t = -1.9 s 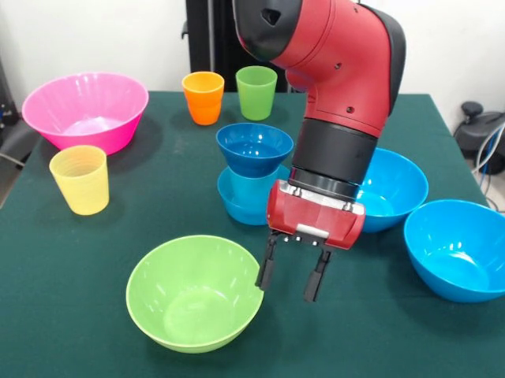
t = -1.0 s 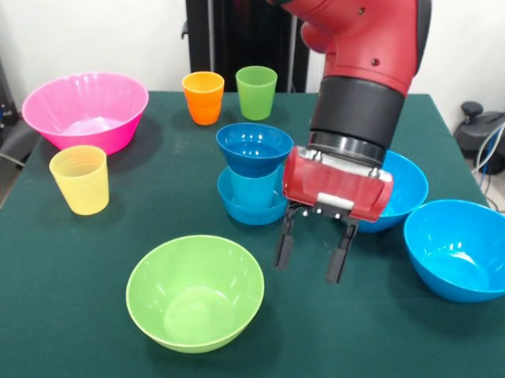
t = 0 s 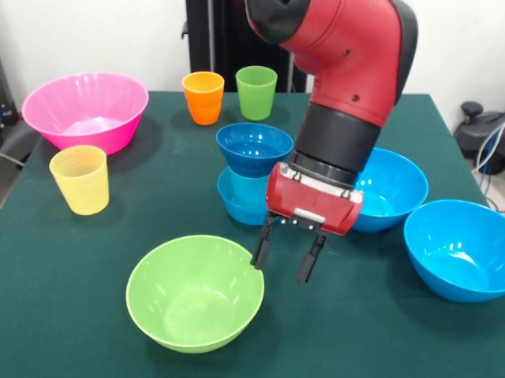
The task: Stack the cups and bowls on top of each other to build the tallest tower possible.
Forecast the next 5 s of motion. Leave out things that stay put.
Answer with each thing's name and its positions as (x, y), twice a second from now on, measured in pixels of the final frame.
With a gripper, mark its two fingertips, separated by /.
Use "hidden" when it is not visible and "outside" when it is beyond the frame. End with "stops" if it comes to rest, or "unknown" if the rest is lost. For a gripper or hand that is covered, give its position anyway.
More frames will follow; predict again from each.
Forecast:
green bowl: (195, 294) (195, 294) (195, 294) (168, 282) (159, 279) (165, 266) (168, 203) (162, 181) (164, 105) (177, 18) (193, 5)
gripper: (302, 278)/(268, 267) (279, 279)/(249, 268) (252, 281)/(224, 269) (226, 289)/(213, 283) (213, 289)/(213, 289) (217, 287)/(217, 287) (217, 240)/(217, 240) (211, 214)/(211, 214) (209, 165)/(209, 165) (219, 60)/(219, 60) (230, 34)/(230, 34)

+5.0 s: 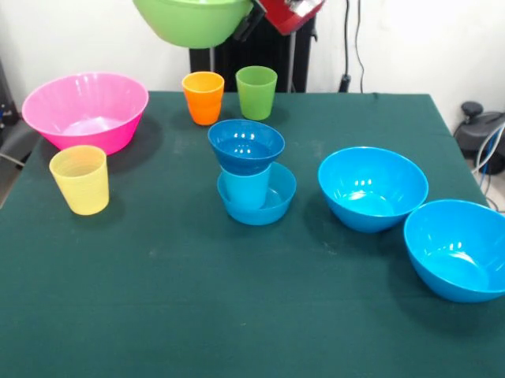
green bowl: (193, 5) (218, 17) (237, 45) (245, 64) (248, 77) (245, 87) (239, 91) (239, 93) (243, 95) (247, 99) (248, 106)
gripper: (236, 37)/(236, 37) (264, 49)/(264, 49) (284, 78)/(284, 78) (290, 94)/(290, 94) (292, 106)/(292, 106) (285, 116)/(285, 116) (279, 120)/(279, 120) (276, 124)/(276, 124) (278, 127)/(278, 127) (284, 130)/(284, 130) (290, 133)/(290, 133)

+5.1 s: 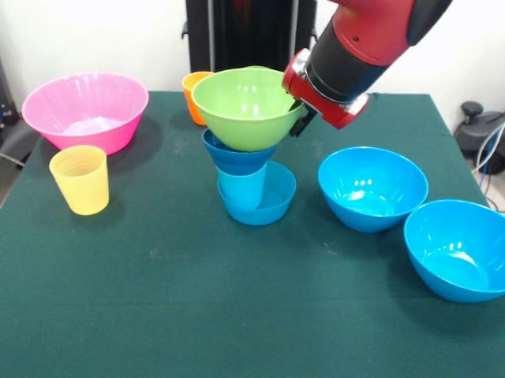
green bowl: (248, 107) (249, 117) (248, 118) (246, 117) (233, 109) (225, 106) (226, 105) (247, 93) (263, 91) (260, 94) (249, 110)
gripper: (291, 135)/(291, 135) (291, 143)/(291, 143) (290, 144)/(290, 144) (289, 144)/(289, 144) (273, 136)/(273, 136) (265, 135)/(265, 135) (268, 135)/(268, 135) (289, 122)/(289, 122) (309, 119)/(309, 119) (297, 126)/(297, 126) (287, 142)/(287, 142)

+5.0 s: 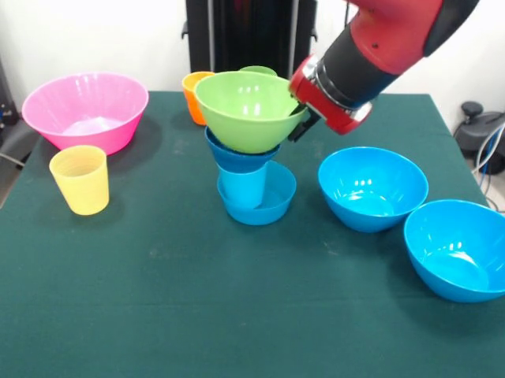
green bowl: (250, 110) (238, 112) (238, 112) (237, 113) (238, 116) (245, 117) stops
gripper: (290, 136)/(290, 136) (277, 141)/(277, 141) (275, 140)/(275, 140) (274, 141)/(274, 141) (276, 144)/(276, 144) (291, 159)/(269, 139) (294, 158)/(271, 138) (303, 143)/(279, 123) (311, 122)/(284, 101) (305, 104)/(280, 81) (300, 98)/(275, 75)

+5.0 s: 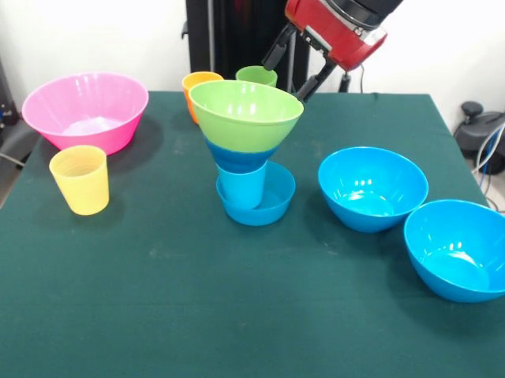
gripper: (300, 98)/(274, 75) (292, 97)/(267, 73) (263, 76)/(240, 49) (243, 82)/(219, 54) (232, 105)/(208, 77) (221, 101)/(198, 73) (216, 105)/(192, 77) (200, 111)/(174, 82) (184, 114)/(160, 85) (181, 122)/(156, 94) (180, 125)/(157, 97)

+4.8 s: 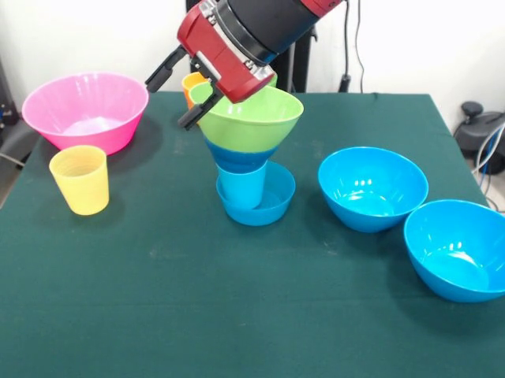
gripper: (180, 125)/(157, 97) (168, 121)/(145, 93) (119, 105)/(98, 80) (93, 110)/(77, 91) (138, 120)/(122, 104) (165, 118)/(148, 103) (166, 127)/(149, 112) (168, 138)/(151, 124) (164, 130)/(147, 116) (159, 115)/(142, 100) (164, 120)/(147, 106)

